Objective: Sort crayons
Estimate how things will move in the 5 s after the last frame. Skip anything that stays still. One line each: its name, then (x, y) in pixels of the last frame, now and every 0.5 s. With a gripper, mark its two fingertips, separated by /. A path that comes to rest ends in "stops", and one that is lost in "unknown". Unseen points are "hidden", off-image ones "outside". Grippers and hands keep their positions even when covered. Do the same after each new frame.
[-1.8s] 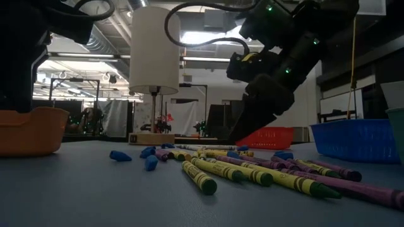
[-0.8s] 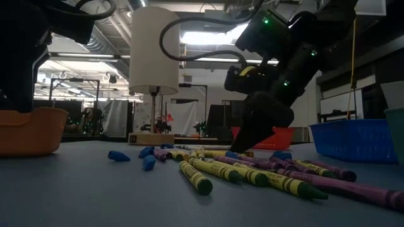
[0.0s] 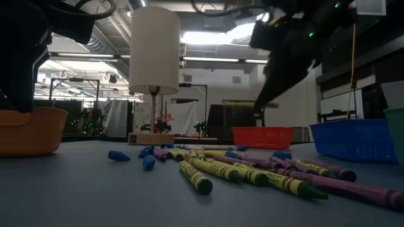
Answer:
yellow crayon: (252, 105) (325, 86) (349, 98) (347, 102) (358, 132) (365, 151) stops
robot's left gripper: (27, 110)/(25, 113) (30, 111)/(28, 113) (31, 111)/(28, 113) (31, 111)/(28, 113) (31, 111)/(29, 113) (29, 112)/(26, 113) (26, 113)/(23, 114) (32, 94)/(30, 92) (43, 93)/(42, 90) (49, 92)/(49, 89) (52, 92)/(52, 89)
robot's right gripper: (257, 105)/(257, 106) (336, 86)/(334, 87) (360, 96)/(358, 97) (358, 101)/(356, 102) (363, 99)/(348, 103) (357, 97)/(341, 101) (319, 61)/(304, 68) (260, 57)/(245, 61) (217, 107)/(202, 102) (207, 150)/(193, 138) (208, 160)/(193, 148)

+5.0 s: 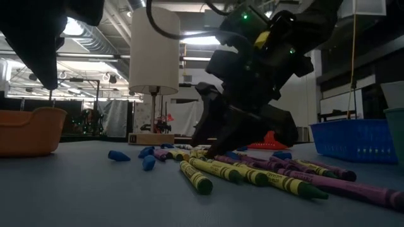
robot's right gripper: (208, 160)/(193, 148) (212, 165)/(194, 152) (218, 167)/(197, 153) (220, 168)/(201, 156) (214, 165)/(202, 156) (201, 151)/(189, 144) (209, 154)/(196, 146) (207, 161)/(194, 153) (218, 172)/(205, 164) (216, 158)/(202, 151) (210, 159)/(197, 153)

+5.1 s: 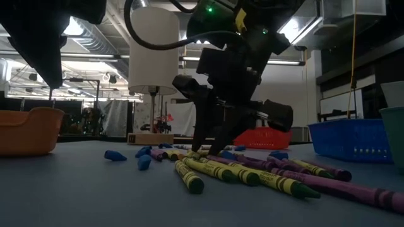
green crayon: (198, 156) (201, 156) (201, 156) (201, 156) (201, 157) (206, 150) (234, 113) (272, 84) hidden hidden hidden
yellow crayon: (215, 152) (217, 152) (217, 152) (218, 152) (221, 152) (224, 151) (225, 151) stops
yellow crayon: (218, 153) (220, 153) (220, 153) (221, 153) (223, 153) (225, 153) (231, 153) (235, 152) stops
robot's left gripper: (56, 91)/(57, 87) (56, 90)/(57, 87) (57, 90)/(57, 86) (58, 90)/(58, 86) (58, 90)/(58, 86) (60, 89)/(61, 84) (74, 86)/(76, 81) (89, 81)/(93, 73) (91, 79)/(96, 71) (94, 77)/(99, 68) (94, 77)/(99, 68)
robot's right gripper: (210, 160)/(197, 153) (217, 162)/(203, 156) (210, 156)/(196, 149) (218, 170)/(204, 164) (214, 166)/(205, 162) (211, 156)/(209, 156) (239, 111)/(237, 110) (286, 87)/(284, 86) (395, 85)/(390, 85) outside outside

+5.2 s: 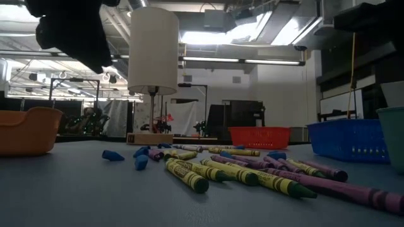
yellow crayon: (227, 151) (227, 151) (227, 151) (227, 151) (227, 151) (227, 151) (226, 151) (225, 151) (239, 128) (276, 93) (324, 81)
robot's left gripper: (104, 75)/(109, 67) (150, 56)/(156, 49) (186, 78)/(189, 72) (189, 82)/(190, 79) (188, 82)/(189, 78) (188, 82)/(189, 78) (187, 83)/(188, 79) (187, 83)/(188, 79) (187, 82)/(187, 78) (184, 77)/(183, 72) (180, 73)/(178, 67)
robot's right gripper: outside outside/(377, 66) (290, 57)/(283, 55) (235, 97)/(236, 99) (225, 132)/(227, 132) (222, 144)/(224, 144) (222, 156)/(223, 155) (222, 156)/(222, 156) (228, 133)/(228, 133) (266, 87)/(265, 87) (329, 85)/(327, 85)

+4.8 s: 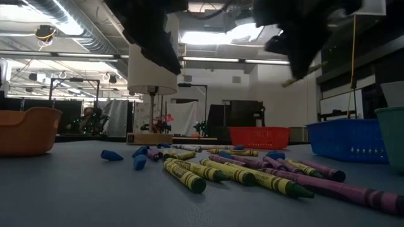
yellow crayon: (304, 74) (353, 92) (361, 101) (362, 151) stops
purple crayon: (229, 162) (229, 162) (229, 162) (229, 162) (229, 162) (229, 162) (230, 162) (232, 162) (224, 135) (192, 72) (106, 37)
robot's left gripper: (181, 74)/(179, 69) (180, 72)/(177, 66) (193, 61)/(191, 54) (227, 66)/(226, 57) (233, 125)/(232, 122) (227, 155)/(222, 154) (212, 164)/(207, 165) (209, 165)/(208, 165) (209, 150)/(209, 150) (189, 64)/(189, 63) (97, 27)/(97, 26)
robot's right gripper: (301, 79)/(299, 80) (348, 100)/(346, 101) (356, 108)/(352, 108) (361, 107)/(347, 108) (354, 107)/(340, 108) (353, 107)/(339, 108) (351, 107)/(338, 108) (351, 107)/(338, 108) (351, 107)/(337, 108) (350, 107)/(337, 108) (346, 107)/(333, 108)

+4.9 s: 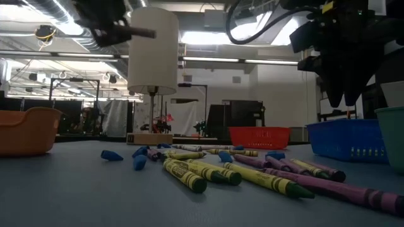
purple crayon: (124, 30) (31, 65) hidden hidden hidden hidden hidden hidden hidden hidden hidden
yellow crayon: (233, 153) (233, 153) (233, 153) (233, 153) (233, 153) (233, 153) (232, 153) (244, 136) (293, 143) (342, 149) (361, 152)
robot's left gripper: (110, 29)/(110, 28) (23, 64)/(23, 64) outside outside (20, 69)/(15, 66) (32, 69)/(28, 66) (67, 63)/(66, 58) (116, 49)/(121, 42) (168, 67)/(175, 61) (200, 91)/(209, 87) (206, 131)/(215, 131)
robot's right gripper: (348, 107)/(335, 108) (337, 105)/(325, 107) (285, 77)/(276, 83) (249, 59)/(242, 67) (231, 117)/(230, 115) (235, 157)/(233, 154) (236, 161)/(235, 160) (247, 138)/(246, 138) (307, 96)/(306, 97) (339, 96)/(336, 97) (340, 96)/(332, 98)

